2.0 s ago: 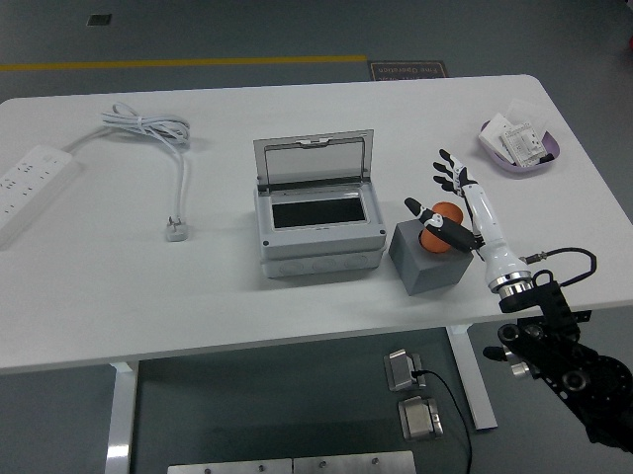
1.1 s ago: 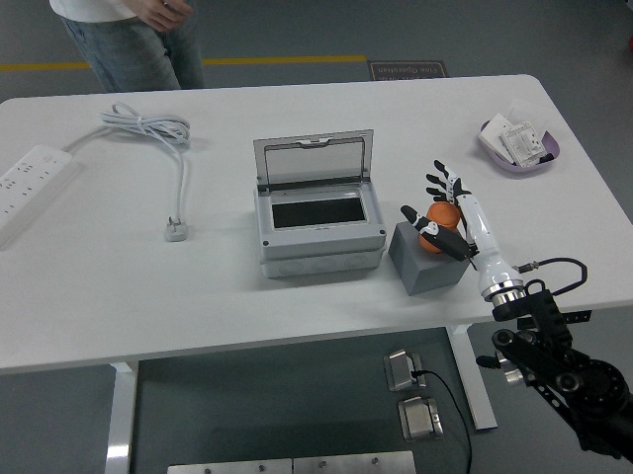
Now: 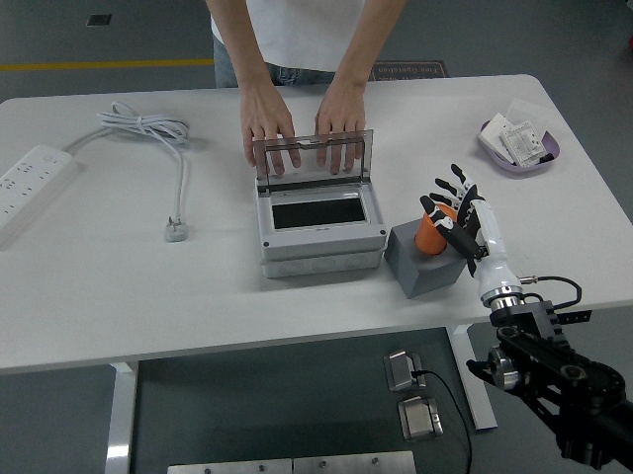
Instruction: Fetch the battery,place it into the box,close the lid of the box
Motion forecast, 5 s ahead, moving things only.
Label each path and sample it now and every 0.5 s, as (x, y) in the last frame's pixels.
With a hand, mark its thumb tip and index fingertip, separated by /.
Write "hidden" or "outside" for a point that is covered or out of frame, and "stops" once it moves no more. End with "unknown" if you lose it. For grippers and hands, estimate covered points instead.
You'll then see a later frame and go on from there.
orange cylindrical battery: (435, 229) (435, 229) (433, 229) (434, 229) (435, 230) (435, 230) (434, 231) (437, 218) (411, 181) (367, 175) (351, 196)
white and black robot hand: (422, 199)/(453, 166) (412, 199)/(439, 167) (404, 205)/(424, 172) (410, 216)/(412, 196) (412, 217)/(413, 197) (418, 223)/(413, 197) (416, 223)/(412, 204) (418, 202)/(412, 185) (386, 174)/(378, 158) (341, 180)/(333, 162) (329, 205)/(320, 187)
human hand on the left: (293, 140)/(297, 166) (293, 144)/(295, 174) (295, 136)/(297, 173) outside outside outside (303, 61)/(290, 86) (289, 128)/(288, 156) (289, 138)/(286, 173) stops
human hand on the right: (318, 135)/(321, 165) (314, 137)/(323, 173) (313, 130)/(322, 173) (313, 123)/(323, 174) stops

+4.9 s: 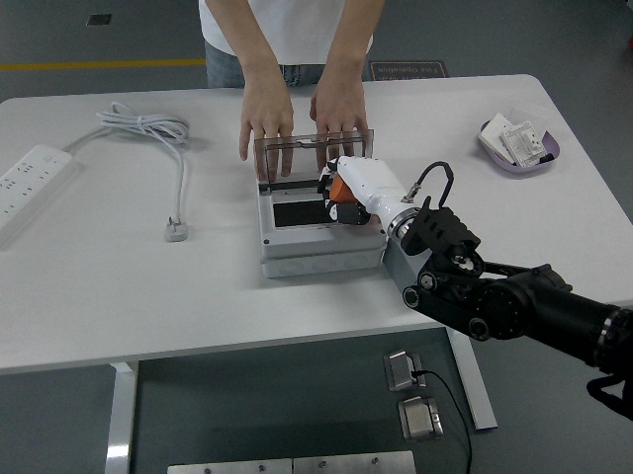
orange cylindrical battery: (352, 196) (349, 198) (334, 202) (324, 204) (311, 205) (298, 211) stops
transparent hinged box lid: (315, 159) (315, 159) (315, 159) (315, 159) (315, 159) (315, 161) (315, 161) (315, 162) (315, 164) (316, 176) (318, 199)
white and black robot hand: (329, 204)/(320, 186) (328, 206)/(319, 191) (311, 212)/(301, 198) (300, 216)/(289, 201) (285, 221)/(280, 178) (265, 225)/(268, 169) (262, 184)/(270, 123) (289, 151)/(303, 93) (296, 177)/(308, 123) (291, 207)/(297, 152) (279, 241)/(283, 184)
human hand on the left: (292, 136)/(286, 175) (292, 136)/(286, 175) (292, 136)/(286, 175) (292, 136)/(286, 175) (292, 136)/(286, 175) (292, 136)/(286, 175) (292, 136)/(286, 175) (291, 136)/(286, 175) (290, 136)/(286, 176) (291, 131)/(286, 172) (286, 128)/(279, 163)

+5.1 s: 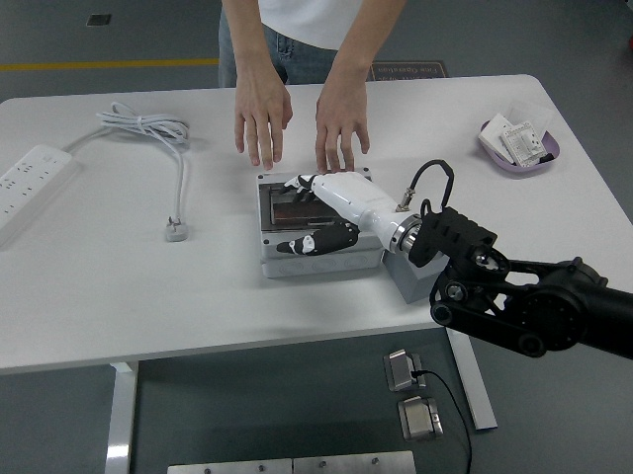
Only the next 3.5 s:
white and black robot hand: (277, 248)/(280, 191) (308, 223)/(313, 172) (397, 162)/(381, 130) (552, 39)/(500, 17) (631, 31)/(613, 4) (631, 53)/(630, 16) (631, 32)/(615, 0) (631, 20)/(597, 0)
human hand on the left: (285, 127)/(277, 161) (174, 48)/(162, 64) (99, 79)/(79, 88) outside outside outside outside outside
human hand on the right: (318, 133)/(322, 173) (306, 122)/(316, 156) outside outside outside outside outside outside

